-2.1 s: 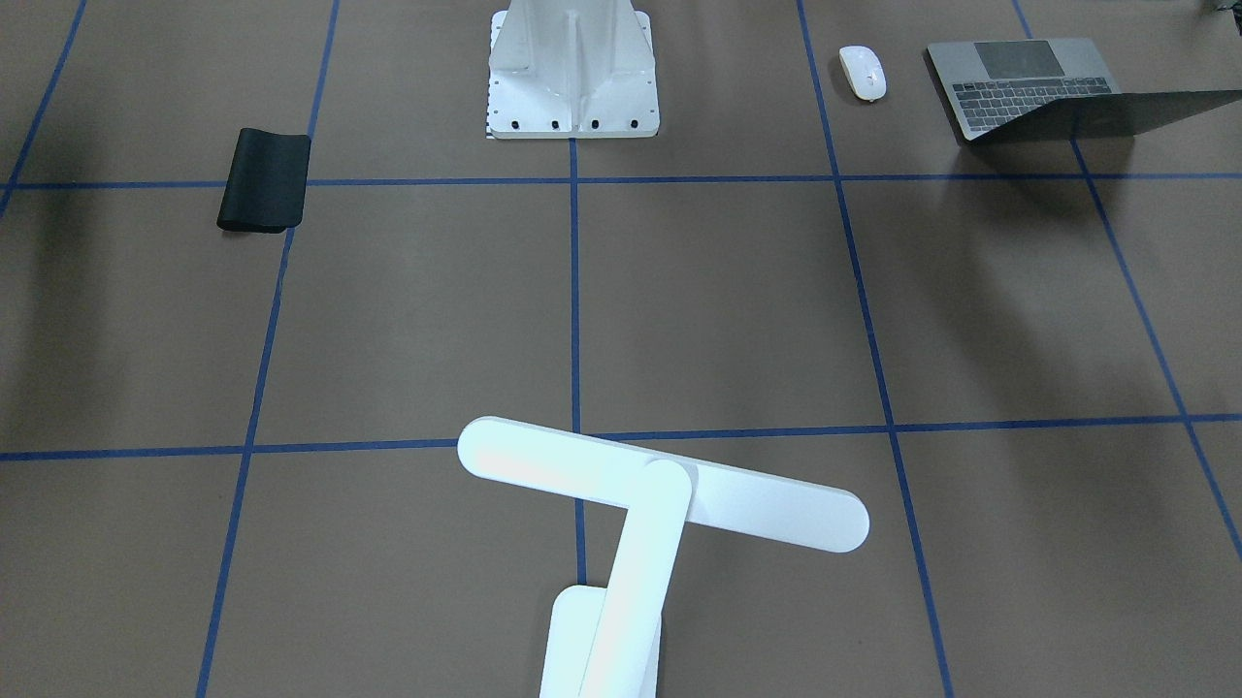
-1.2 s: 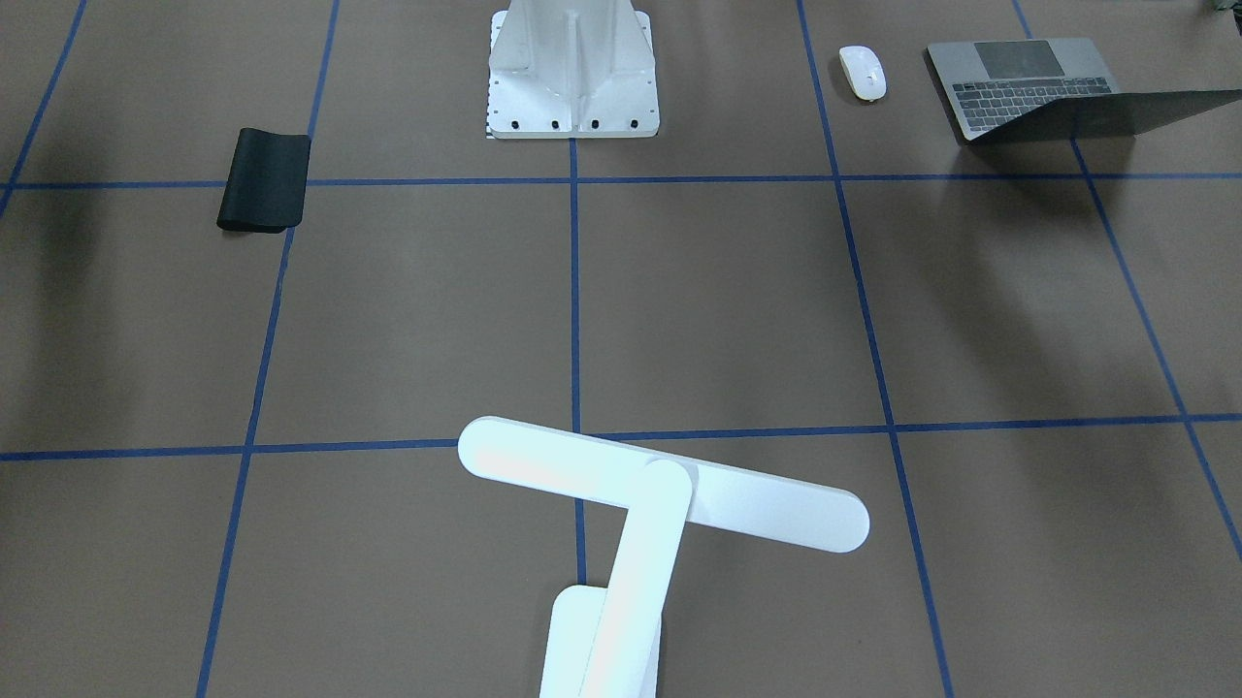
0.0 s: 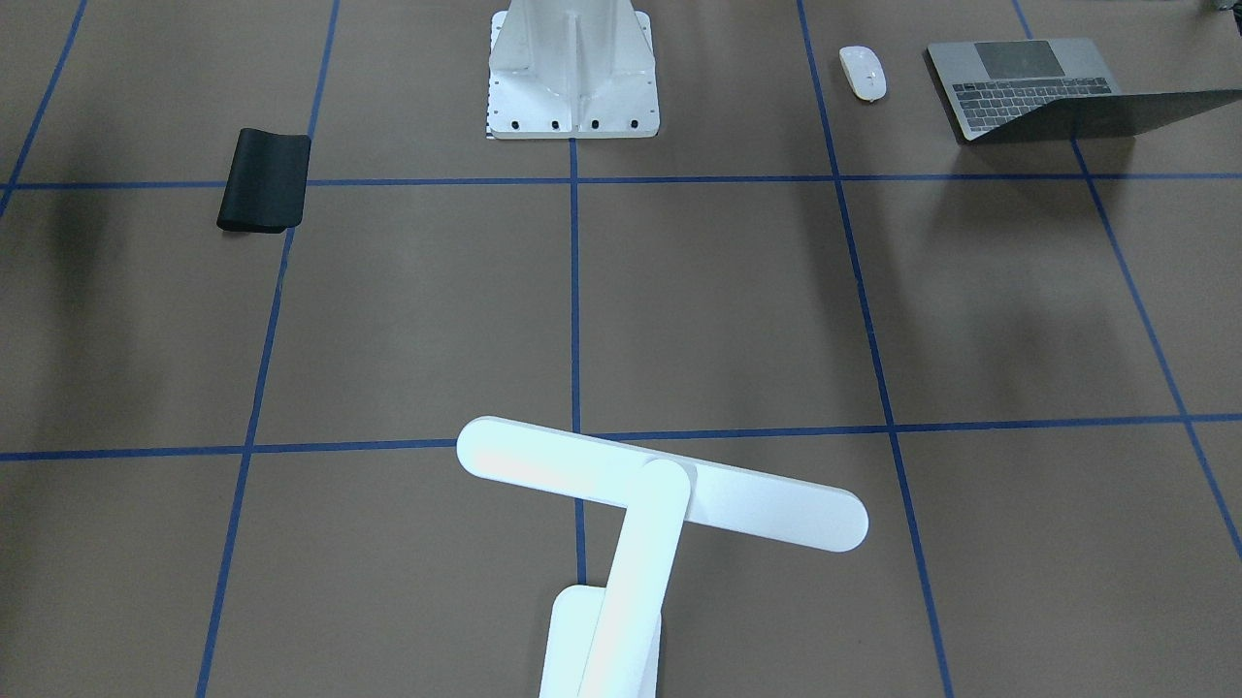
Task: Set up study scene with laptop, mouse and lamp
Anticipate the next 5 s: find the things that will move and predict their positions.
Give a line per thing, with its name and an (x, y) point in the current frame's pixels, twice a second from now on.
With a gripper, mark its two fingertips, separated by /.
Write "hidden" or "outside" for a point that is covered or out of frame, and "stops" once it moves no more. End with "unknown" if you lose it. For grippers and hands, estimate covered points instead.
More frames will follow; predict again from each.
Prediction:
robot's left gripper: outside outside/(1211, 80) (1240, 105)/(1193, 59) (1232, 122)/(1188, 70) (1230, 136)/(1186, 83) (1185, 147)/(1153, 88) (1150, 150)/(1127, 89) (1130, 148)/(1116, 87) (1124, 122)/(1113, 69) (1117, 106)/(1112, 81) (1114, 99)/(1113, 93)

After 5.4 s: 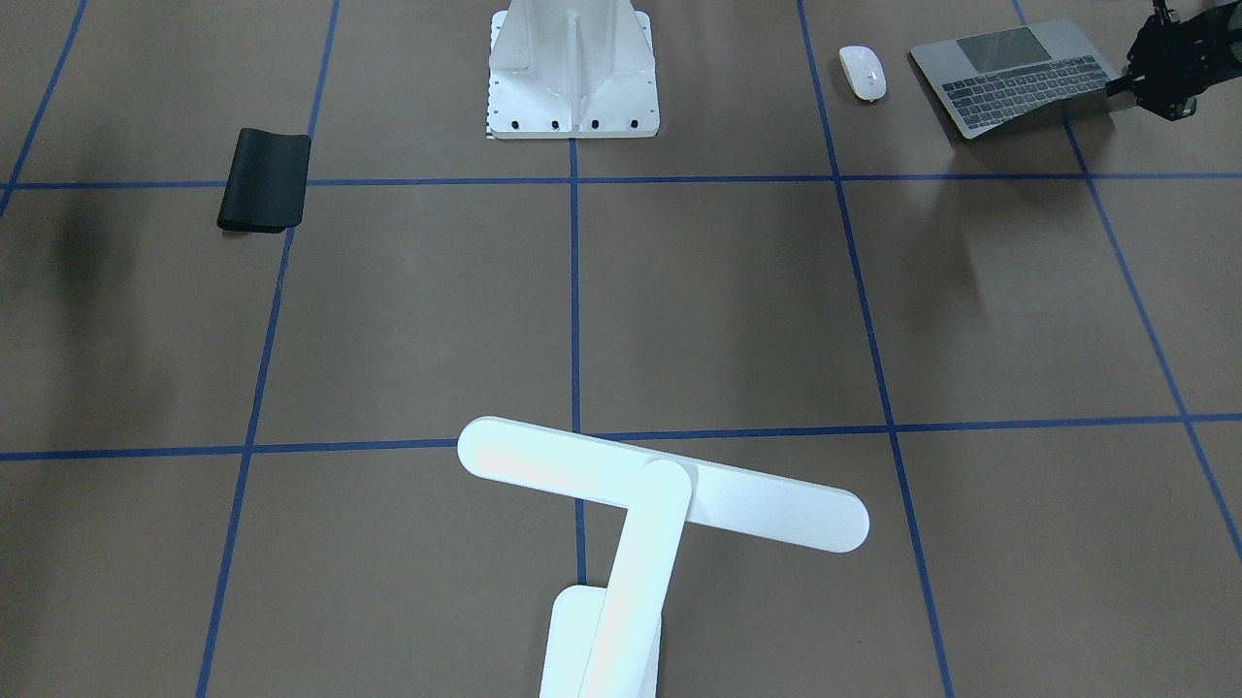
grey laptop: (1030, 81) (1025, 85) (1020, 89) (1032, 125) (1047, 168) (1056, 224) (1055, 292) (1024, 308) (994, 323) (939, 336) (883, 350)
robot's left gripper: (1114, 91)/(1113, 87) (1109, 79)/(1109, 76) (1124, 83)/(1123, 80) (1141, 101)/(1140, 98) (1178, 141)/(1176, 138) (1197, 199)/(1195, 195) (1179, 260)/(1178, 255) (1121, 289)/(1119, 284) (1023, 302)/(1022, 297) (956, 311)/(955, 306) (895, 368)/(894, 363)

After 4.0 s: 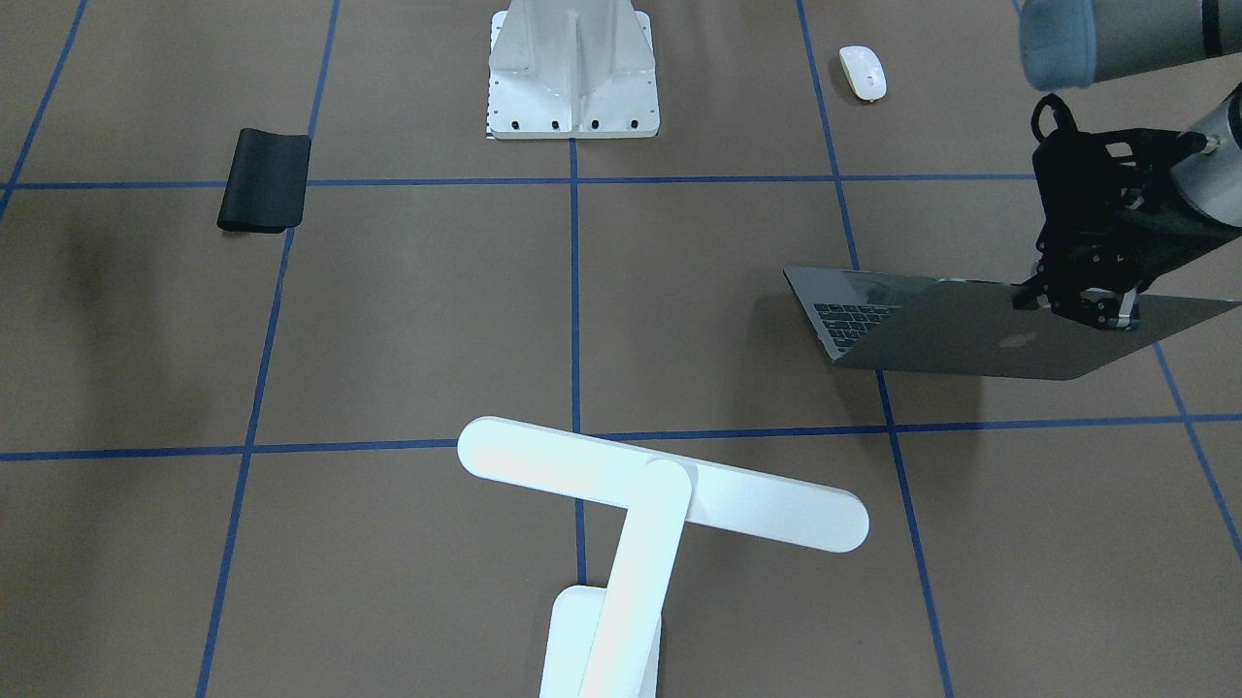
grey laptop: (992, 324) (936, 337) (880, 351) (861, 358) (848, 365) (837, 367) (827, 369) (818, 370) (804, 386) (793, 394) (784, 395)
robot's left gripper: (1019, 303)/(1018, 298) (950, 311)/(949, 307) (893, 371)/(893, 367) (878, 391)/(877, 387) (857, 382)/(857, 378) (820, 379)/(820, 375) (821, 379)/(820, 375) (804, 369)/(804, 365) (787, 391)/(787, 387) (780, 411)/(779, 406) (781, 417)/(780, 411)

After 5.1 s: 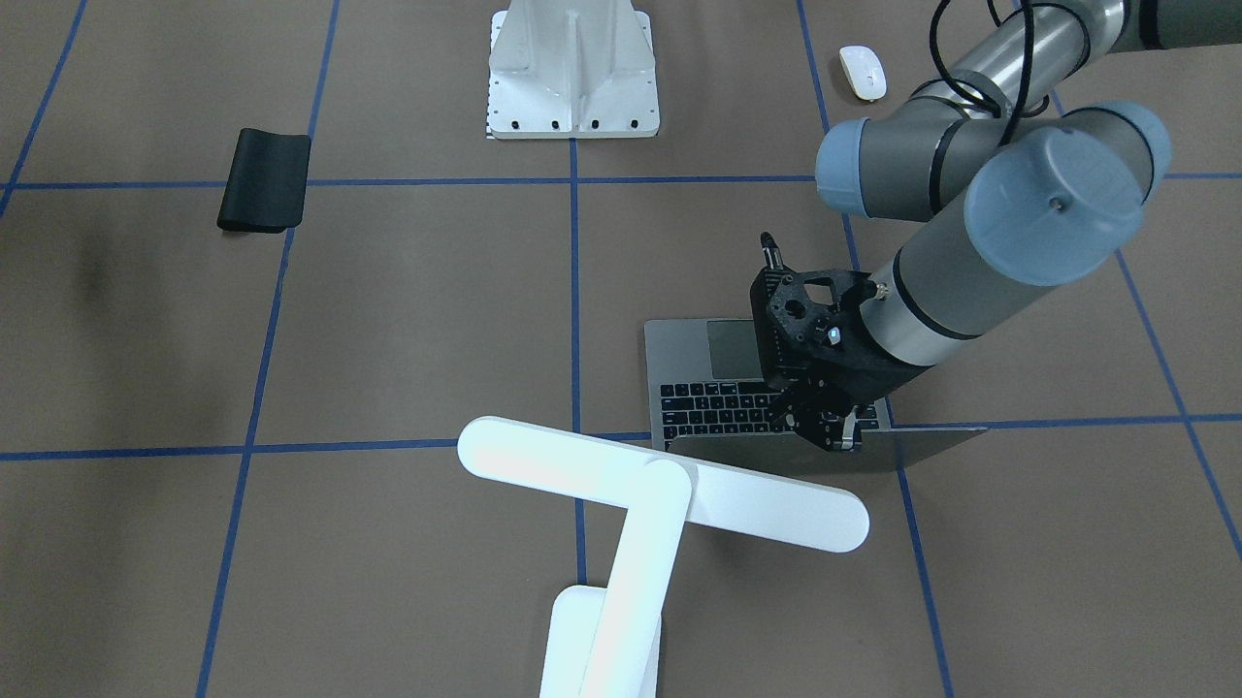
robot's left gripper: (781, 418)/(780, 410) (779, 429)/(775, 397) (861, 426)/(843, 371) (1000, 372)/(964, 313) (1084, 263)/(1026, 211) (1113, 250)/(1044, 198) (1115, 252)/(1045, 201) (1118, 249)/(1049, 199) stops
robot's right gripper: (1, 294)/outside (2, 294)/outside (51, 289)/outside (209, 236)/(138, 265) (236, 175)/(170, 193) (205, 171)/(149, 186) (234, 175)/(183, 188) (265, 167)/(216, 180) (263, 168)/(223, 178) (260, 172)/(221, 179) (257, 177)/(219, 183)

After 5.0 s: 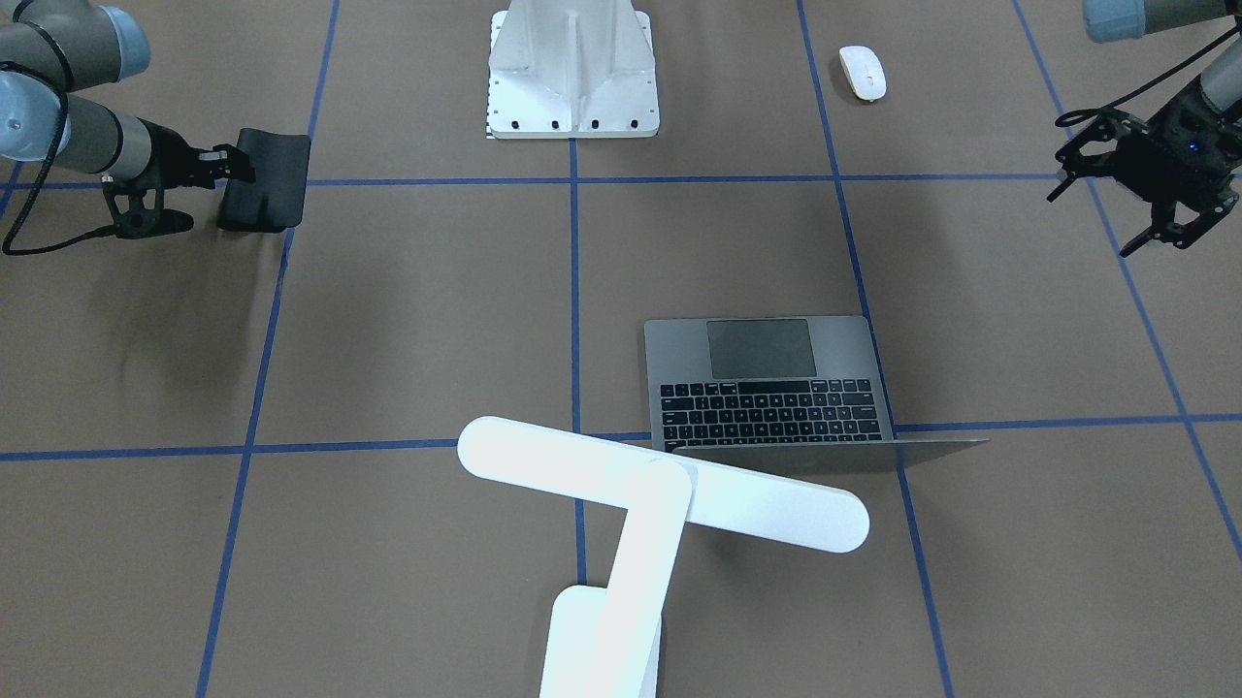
robot's right gripper: (257, 176)/(220, 182) (263, 196)/(224, 197) (260, 200)/(221, 202) (263, 197)/(228, 199) (260, 196)/(232, 199) (259, 195)/(229, 198) (260, 193)/(224, 197) (263, 190)/(228, 194) (262, 191)/(229, 194) (250, 195)/(239, 196) (247, 197)/(244, 197)

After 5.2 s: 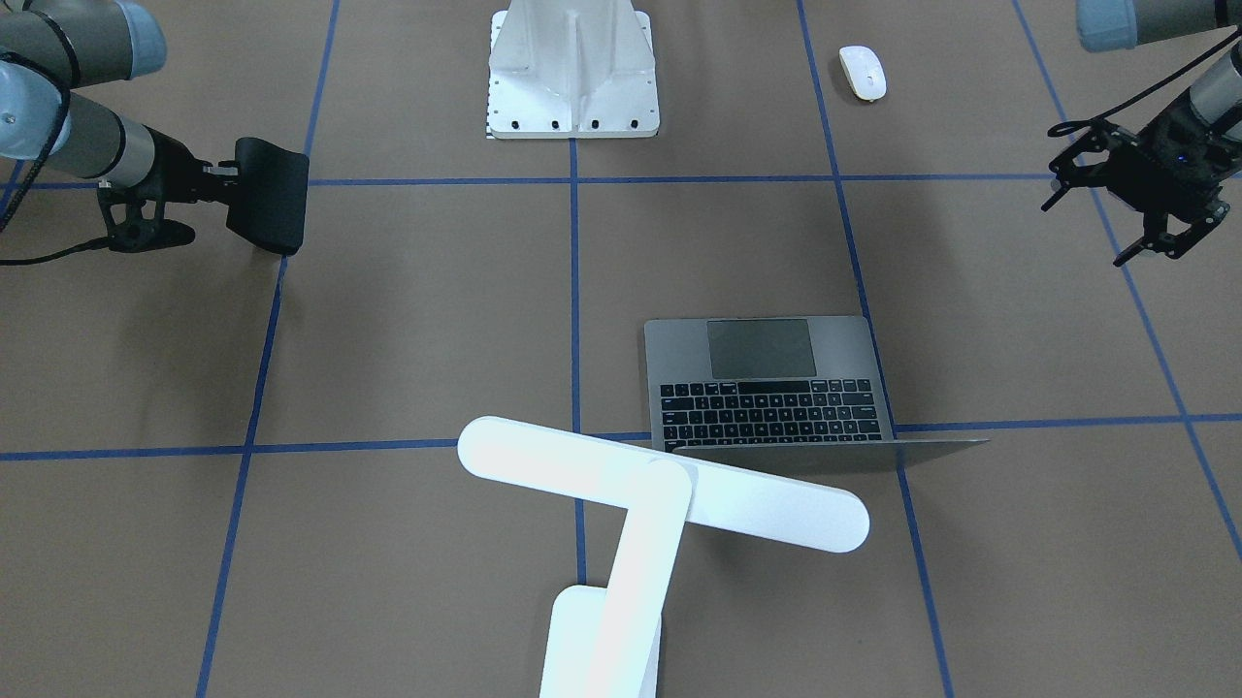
black mouse pad: (268, 196) (278, 243) hidden hidden hidden hidden hidden hidden (520, 413) stops
robot's left gripper: (1117, 259)/(1050, 210) (1146, 234)/(1065, 209) (1098, 171)/(1029, 171) (1028, 133)/(967, 135) (956, 108)/(898, 116) (946, 101)/(888, 107) (942, 97)/(885, 103) (940, 96)/(882, 101) (934, 92)/(877, 96) (913, 71)/(857, 72) (906, 73)/(853, 76)
robot's right gripper: (241, 200)/(237, 201) (250, 229)/(245, 231) (326, 249)/(320, 251) (432, 283)/(425, 285) (498, 326)/(492, 328) (508, 338)/(501, 341) (505, 318)/(494, 321) (511, 304)/(453, 323) (516, 297)/(433, 326) (490, 297)/(411, 333) (478, 303)/(405, 344)

